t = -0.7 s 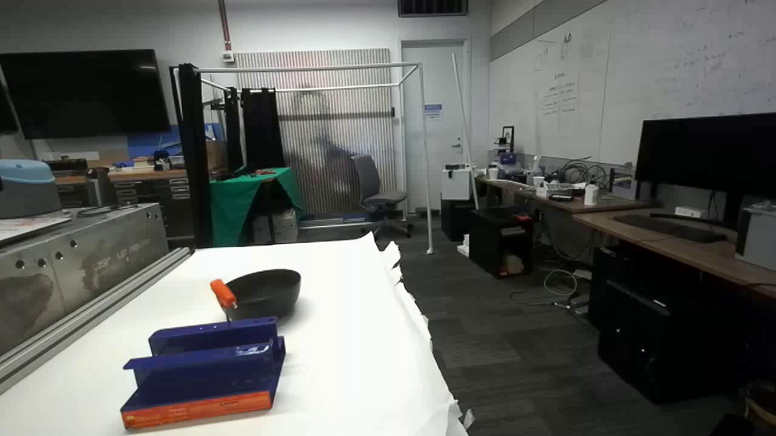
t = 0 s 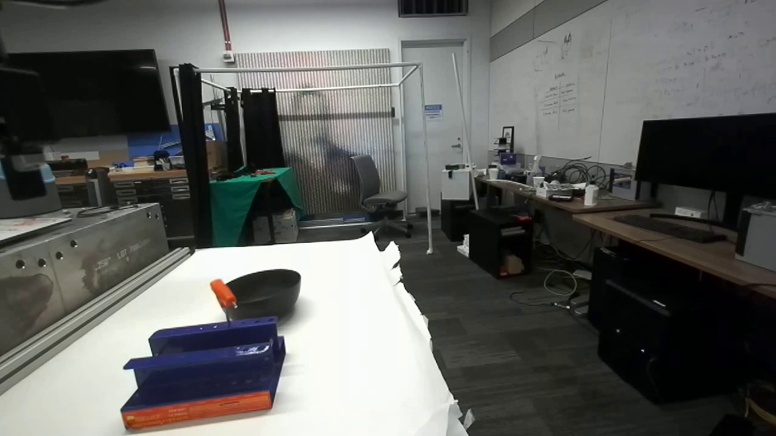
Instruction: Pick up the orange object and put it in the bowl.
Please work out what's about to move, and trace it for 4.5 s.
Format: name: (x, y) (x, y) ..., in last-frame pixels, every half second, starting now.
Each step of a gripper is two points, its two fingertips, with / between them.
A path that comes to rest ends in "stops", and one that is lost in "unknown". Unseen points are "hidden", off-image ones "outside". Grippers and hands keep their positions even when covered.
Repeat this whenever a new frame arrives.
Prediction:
orange T-handle hex key: (226, 305) (226, 305) (226, 305) (224, 305) (223, 305) (218, 287) (210, 249) (202, 211) (228, 220) (255, 259)
gripper: (35, 196)/outside (188, 211)/(135, 212) (235, 244)/(186, 243) (230, 279)/(169, 279) (238, 299)/(185, 299) (228, 300)/(211, 299) (225, 268)/(212, 268) (195, 196)/(182, 194) (229, 214)/(221, 210) (263, 260)/(257, 256)

